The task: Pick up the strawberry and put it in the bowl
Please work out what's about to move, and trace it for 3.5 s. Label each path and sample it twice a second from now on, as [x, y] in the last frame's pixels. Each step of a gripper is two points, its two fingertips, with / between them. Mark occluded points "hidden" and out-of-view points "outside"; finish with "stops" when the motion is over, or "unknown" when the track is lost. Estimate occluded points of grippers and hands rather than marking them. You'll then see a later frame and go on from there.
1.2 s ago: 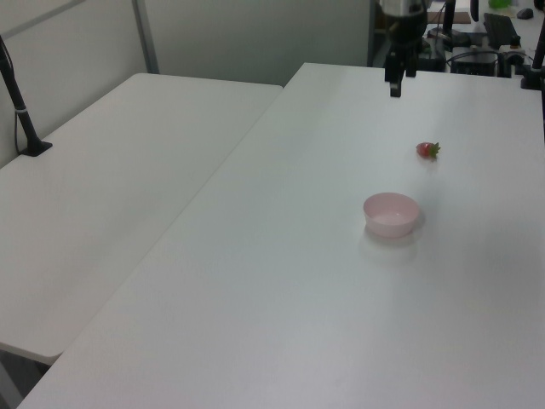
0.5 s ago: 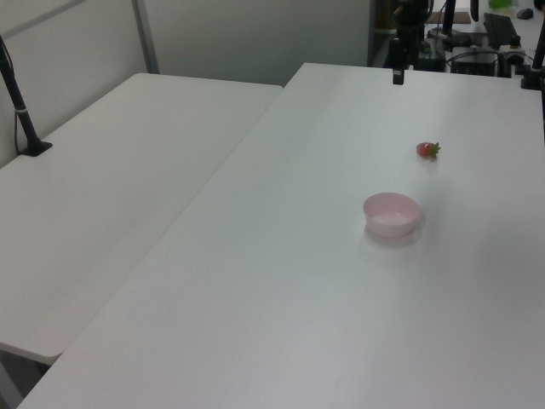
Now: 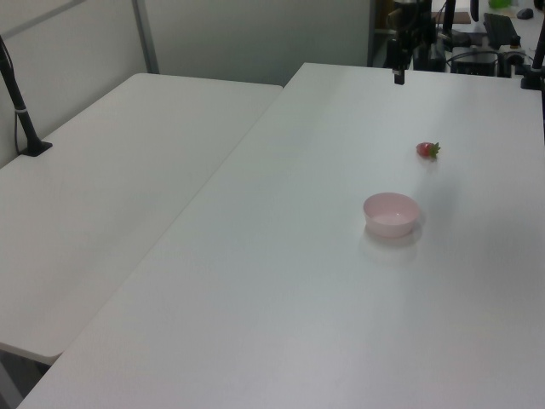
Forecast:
red strawberry: [427, 150] [427, 150] [427, 150] [427, 150] [428, 149] [423, 136] [396, 144] [390, 201]
gripper: [422, 68]/[400, 84] [432, 95]/[407, 110] [437, 128]/[412, 140] [435, 146]/[411, 157] [428, 149]/[416, 154] [424, 139]/[412, 143] [393, 140]/[382, 146] [387, 179]/[376, 189]

